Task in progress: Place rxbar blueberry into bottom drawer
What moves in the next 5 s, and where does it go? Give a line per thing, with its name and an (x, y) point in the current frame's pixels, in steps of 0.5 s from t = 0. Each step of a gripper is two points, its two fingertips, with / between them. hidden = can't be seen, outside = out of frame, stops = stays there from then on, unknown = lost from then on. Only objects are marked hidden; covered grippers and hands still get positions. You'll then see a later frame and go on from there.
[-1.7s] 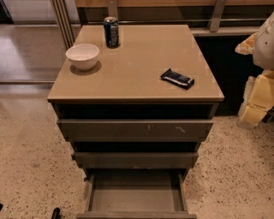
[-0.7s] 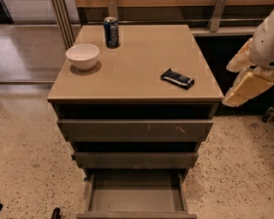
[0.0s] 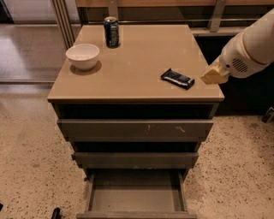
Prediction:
robot gripper with yellow fingers: (203, 80)/(206, 70) (201, 74)/(205, 66) (199, 73)/(205, 65) (192, 73)/(197, 66) (180, 80)/(192, 69) (171, 87)/(190, 72) (170, 87)/(190, 71) (167, 84)/(186, 70) (161, 82)/(180, 68) (157, 83)/(176, 68) (157, 86)/(176, 71)

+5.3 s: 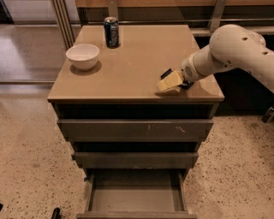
dark blue rxbar snack bar: (177, 79) (177, 79) (177, 79) (177, 79) (177, 79) (181, 78) (182, 78) (186, 76) (190, 79) (191, 91) (193, 102)
robot gripper with yellow fingers: (159, 88)/(176, 73) (158, 88)/(176, 73) (158, 88)/(176, 73) (159, 85)/(176, 72) (162, 82)/(175, 71) (168, 79)/(176, 71) (170, 79)/(176, 70) (174, 77)/(180, 69) (177, 81)/(182, 72) (178, 94)/(183, 82) (180, 107)/(183, 93)

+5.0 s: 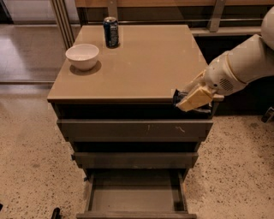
dark blue rxbar snack bar: (193, 102) (184, 132) (178, 143) (176, 151) (169, 172) (164, 182) (163, 185) (159, 190) (154, 197) (152, 199) (151, 198)
robot gripper with yellow fingers: (180, 107)/(183, 93) (172, 138)/(176, 122) (167, 148)/(171, 133) (165, 156)/(168, 141) (159, 177)/(162, 164) (155, 185)/(158, 173) (154, 188)/(157, 176) (151, 194)/(155, 182) (146, 201)/(149, 189) (145, 203)/(148, 191) (144, 202)/(147, 191)

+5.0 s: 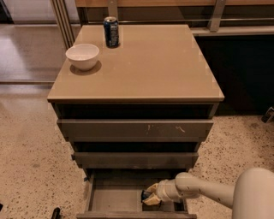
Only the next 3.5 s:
dark blue rxbar snack bar: (151, 198) (149, 194) (145, 191) (143, 190) stops
robot gripper with yellow fingers: (144, 202)/(147, 191) (143, 199)/(145, 187) (139, 195)/(141, 185) (136, 193)/(139, 183) (136, 193)/(139, 183) (136, 191)/(139, 181) (138, 196)/(142, 175) (140, 201)/(145, 172)

